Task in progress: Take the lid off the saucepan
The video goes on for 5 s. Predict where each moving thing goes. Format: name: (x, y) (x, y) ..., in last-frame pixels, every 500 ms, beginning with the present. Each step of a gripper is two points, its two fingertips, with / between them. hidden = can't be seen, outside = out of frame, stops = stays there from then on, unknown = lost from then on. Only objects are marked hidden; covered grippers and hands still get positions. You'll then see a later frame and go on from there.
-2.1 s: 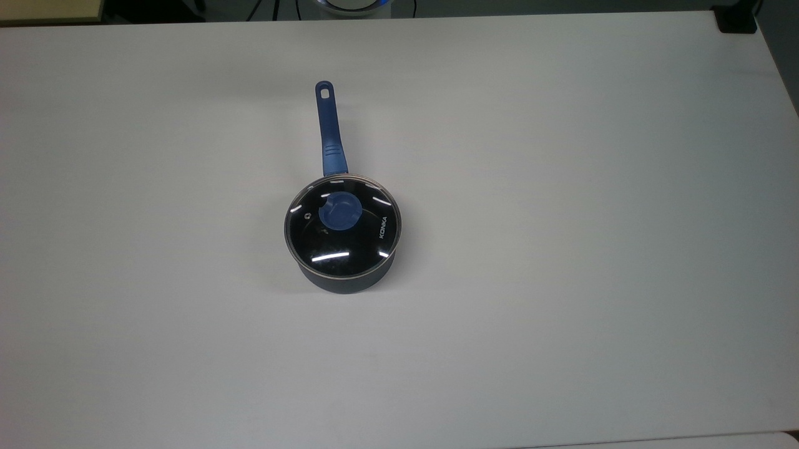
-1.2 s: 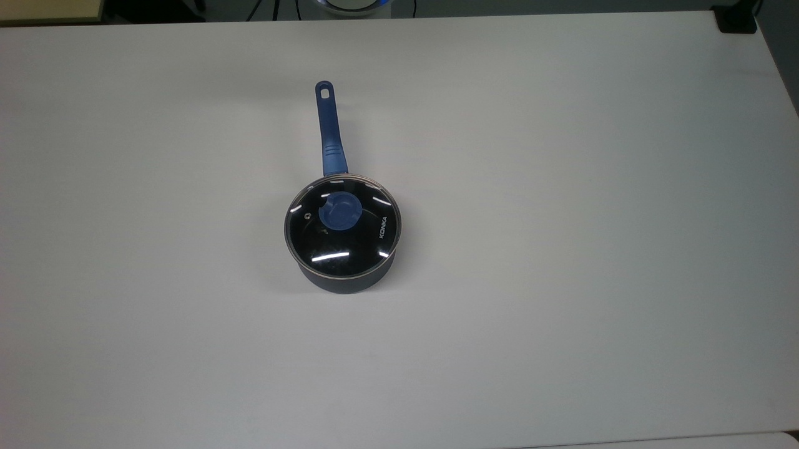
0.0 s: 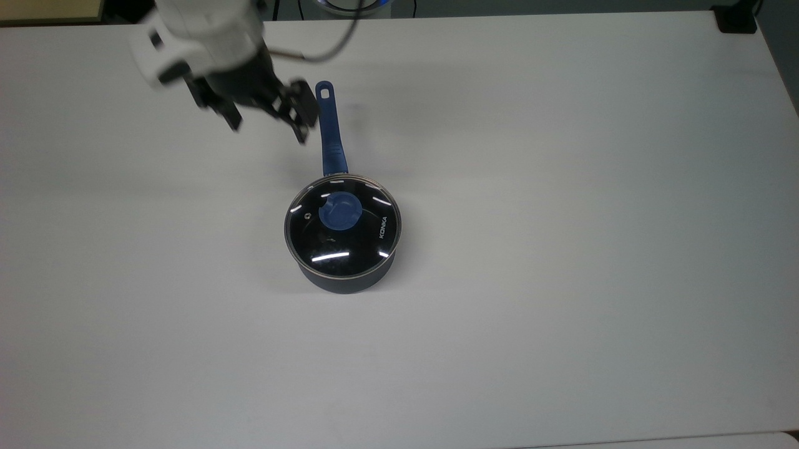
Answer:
glass lid with blue knob: (342, 226) (342, 226) (342, 226) (343, 226) (343, 226) (344, 226) (342, 226) (330, 219) (331, 198) (350, 177) (375, 160)
gripper: (244, 131)/(303, 140) (274, 183)/(330, 199) (307, 198)/(363, 215) (332, 210)/(387, 226) (327, 210)/(381, 227) (329, 213)/(375, 229) (332, 217)/(367, 229) (317, 208)/(352, 220) (311, 183)/(347, 194) (341, 165)/(378, 173) (364, 149)/(400, 155)

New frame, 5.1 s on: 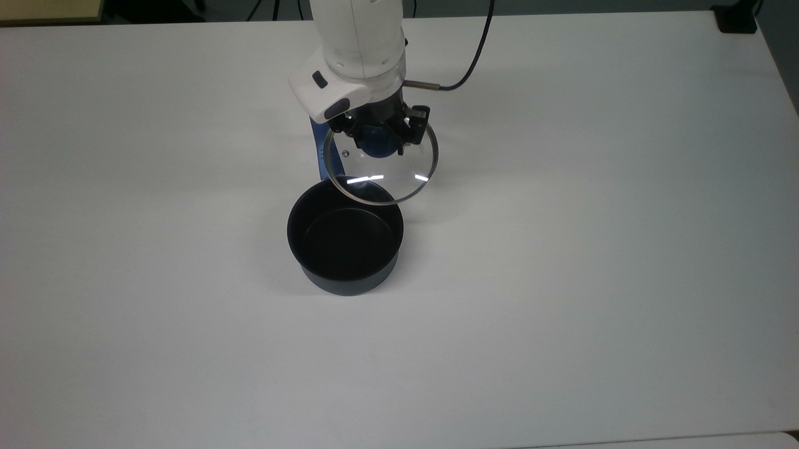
glass lid with blue knob: (381, 156) (402, 128) (412, 128) (417, 130) (425, 132) (429, 134) (430, 141) stops
gripper: (365, 146)/(402, 151) (384, 120)/(421, 121) (396, 120)/(432, 120) (400, 119)/(435, 119) (420, 131)/(454, 130) (418, 127)/(451, 125) (422, 136)/(454, 135) (419, 141)/(454, 141) (410, 129)/(461, 131) (358, 77)/(416, 81) (233, 3)/(300, 6)

